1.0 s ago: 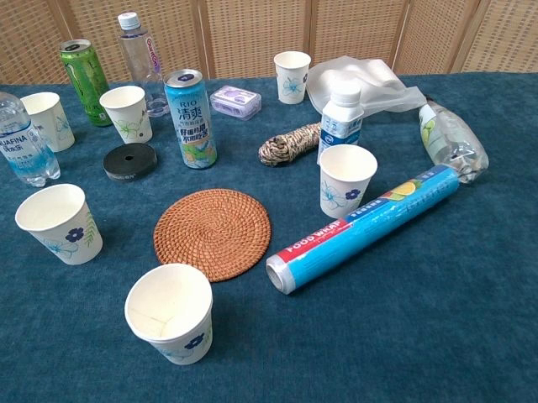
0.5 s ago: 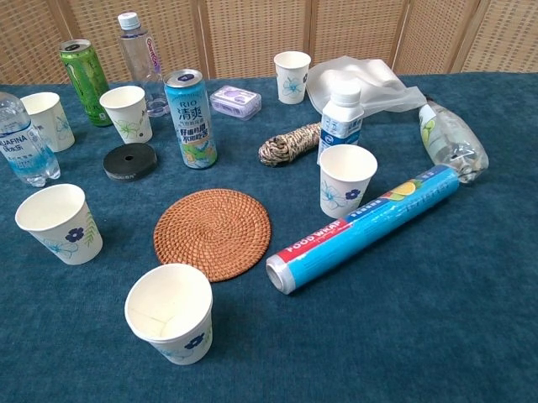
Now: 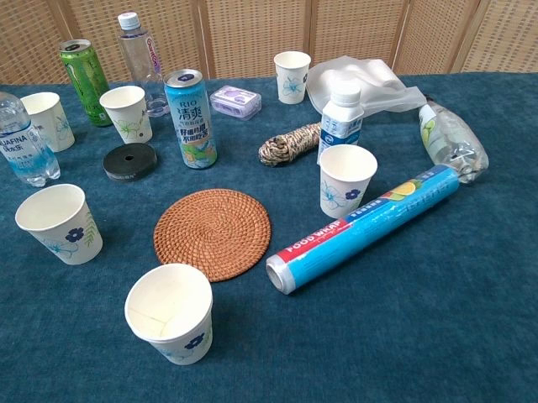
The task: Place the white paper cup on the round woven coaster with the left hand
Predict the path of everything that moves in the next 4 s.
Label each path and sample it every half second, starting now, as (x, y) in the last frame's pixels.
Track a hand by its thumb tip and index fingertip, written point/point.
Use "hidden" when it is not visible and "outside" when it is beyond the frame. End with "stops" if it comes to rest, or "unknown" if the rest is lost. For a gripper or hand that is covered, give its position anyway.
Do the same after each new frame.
white paper cup with blue flowers: (61, 224) (61, 224) (61, 224) (60, 220) (116, 178) (192, 191) (208, 198) stops
left robot hand: outside (5, 257)/(66, 166) (44, 253)/(94, 168) (55, 240)/(101, 154) (113, 196)/(145, 113) (188, 210)/(221, 131) (203, 219)/(235, 141) (190, 222)/(227, 137) (82, 184)/(133, 76)

